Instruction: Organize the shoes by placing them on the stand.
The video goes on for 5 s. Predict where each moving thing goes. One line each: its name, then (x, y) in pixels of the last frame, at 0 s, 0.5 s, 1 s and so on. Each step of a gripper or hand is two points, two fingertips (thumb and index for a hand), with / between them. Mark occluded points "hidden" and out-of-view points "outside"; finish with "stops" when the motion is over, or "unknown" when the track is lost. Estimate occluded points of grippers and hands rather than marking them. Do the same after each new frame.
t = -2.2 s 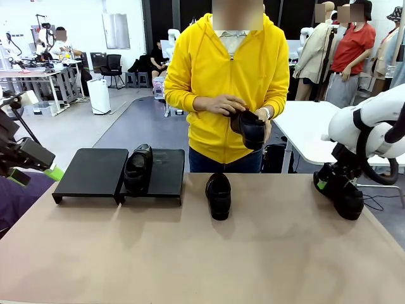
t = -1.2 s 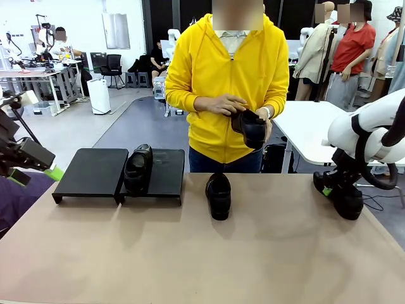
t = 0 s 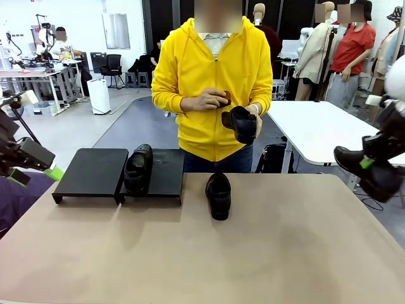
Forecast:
black leather shoe with buckle strap: (368, 174) (369, 180) (371, 186) (362, 191) (401, 192) (385, 211) (310, 239) (211, 244) (213, 248) (207, 249) (200, 246)
black slip-on shoe: (240, 125) (245, 139) (250, 154) (252, 181) (251, 197) stops
reddish-brown shoe brush: (221, 99) (225, 101) (229, 104) (234, 106) (235, 108) (229, 117) (213, 158) hidden hidden hidden hidden
hand on the left: (225, 93)/(228, 102) (228, 95)/(231, 105) (232, 98)/(235, 107) (236, 100)/(239, 110) (237, 102)/(239, 111) (231, 112)/(234, 122) (204, 158)/(207, 166) (171, 163)/(168, 171) outside outside outside
hand on the right: (247, 111)/(256, 136) (254, 128)/(261, 152) (261, 145)/(266, 168) (263, 175)/(267, 196) (261, 190)/(266, 208) (265, 181)/(267, 192) (246, 169)/(249, 172) outside outside outside outside
robot's right gripper: (362, 166)/(361, 166) (385, 188)/(384, 188) (379, 184)/(378, 183) (355, 179)/(353, 179) outside (398, 199)/(396, 198) (299, 223)/(297, 223) (201, 230)/(200, 230) (201, 231)/(199, 231) (192, 237)/(191, 237) (190, 239)/(188, 239)

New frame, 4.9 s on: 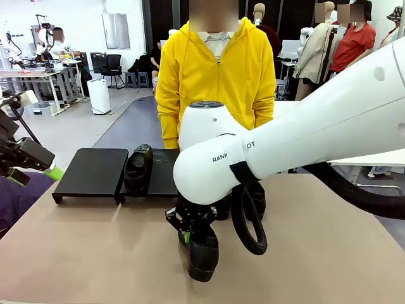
black leather shoe with buckle strap: (199, 248) (205, 239) (201, 245) stops
hand on the left: outside outside outside outside (196, 169)/(192, 176) (195, 164)/(191, 172) (194, 160)/(191, 167) (193, 158)/(190, 165) outside outside outside
hand on the right: outside outside outside (266, 178)/(270, 185) outside outside outside (264, 151)/(265, 159) (264, 157)/(265, 164) (264, 163)/(265, 169) (267, 156)/(265, 162)
robot's left gripper: (59, 176)/(30, 180) (59, 176)/(30, 180) (59, 176)/(30, 180) (59, 176)/(30, 180) (59, 176)/(30, 180) (59, 176)/(30, 180) (59, 176)/(30, 180) (59, 176)/(30, 180) (89, 178)/(59, 183) (193, 207)/(161, 213) (200, 209)/(168, 215)
robot's right gripper: (189, 240)/(187, 240) (193, 236)/(192, 237) (190, 237)/(176, 238) (219, 226)/(188, 227) (323, 210)/(301, 204) (363, 211)/(348, 190) (358, 219)/(342, 199) stops

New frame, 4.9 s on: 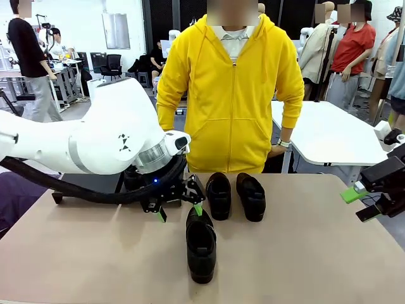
black leather shoe with buckle strap: (201, 245) (201, 245) (201, 245) (201, 245) (201, 245) (201, 242) (200, 229) (181, 202) (175, 193) (174, 181) (166, 153)
hand on the right: (267, 155)/(265, 160) (265, 161)/(264, 168) (266, 174)/(268, 181) (262, 174)/(265, 181) (259, 174)/(261, 182) stops
robot's left gripper: (200, 211)/(168, 217) (196, 222)/(164, 227) (203, 230)/(172, 236) (203, 239)/(173, 245) (201, 241)/(179, 245) (194, 244)/(188, 245) (194, 237)/(193, 238) (171, 201)/(169, 202) (162, 202)/(161, 202) (162, 201)/(161, 201) (155, 156)/(154, 156)

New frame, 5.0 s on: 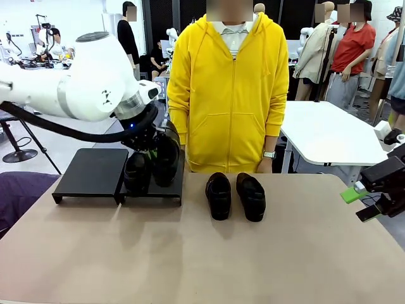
black leather shoe with buckle strap: (166, 153) (168, 154) (168, 157) (166, 165) (165, 168) stops
robot's left gripper: (155, 156)/(154, 156) (162, 154)/(161, 154) (160, 159)/(159, 159) (159, 163)/(156, 163) (166, 158)/(151, 159) (172, 149)/(147, 150) (155, 151)/(127, 155) (90, 177)/(63, 197) (69, 198)/(46, 221) (72, 194)/(49, 216) (72, 194)/(48, 216)

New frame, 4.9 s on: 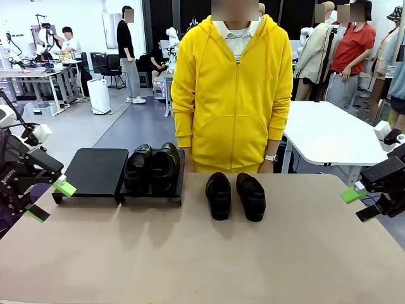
black slip-on shoe: (218, 196) (218, 196) (218, 196) (218, 196) (218, 196) (218, 196) (218, 196) (218, 196) (216, 197) (224, 179) (223, 196)
robot's right gripper: (358, 218)/(343, 199) (304, 201)/(281, 191) (256, 186)/(229, 183) (253, 184)/(226, 181) (240, 184)/(215, 180) (239, 193)/(214, 188) (240, 196)/(216, 191) (233, 197)/(220, 195) (227, 197)/(226, 197) (236, 179)/(235, 179) (255, 213)/(253, 213)

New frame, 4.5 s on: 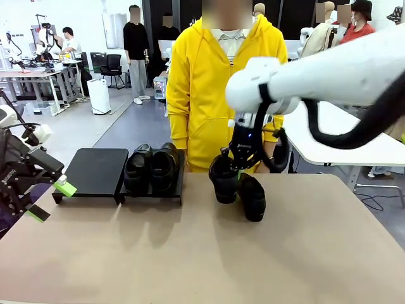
black slip-on shoe: (224, 179) (223, 196) (223, 213) (198, 235) (170, 255) (168, 261) (171, 262) stops
robot's right gripper: (236, 179)/(235, 179) (255, 213)/(253, 213) (257, 223)/(255, 223) (214, 240)/(213, 240) (180, 267)/(178, 267) (180, 267)/(178, 267) (185, 265)/(170, 261) (198, 257)/(166, 249) (295, 228)/(261, 220) (375, 215)/(352, 194) (373, 219)/(349, 198)

